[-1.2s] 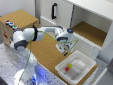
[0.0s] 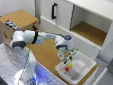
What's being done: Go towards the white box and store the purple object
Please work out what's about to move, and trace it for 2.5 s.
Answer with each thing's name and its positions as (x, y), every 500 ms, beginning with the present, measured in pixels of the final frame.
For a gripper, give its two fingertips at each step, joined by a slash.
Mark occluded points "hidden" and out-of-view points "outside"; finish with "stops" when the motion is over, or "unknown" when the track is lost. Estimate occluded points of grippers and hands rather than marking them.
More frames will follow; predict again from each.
purple cube: (70, 58) (72, 58) (73, 58) (75, 63) stops
gripper: (73, 57)/(72, 55) (74, 56)/(72, 54) (75, 56)/(74, 54) (76, 55)/(73, 52) (70, 49)/(66, 45) (69, 48)/(64, 44)

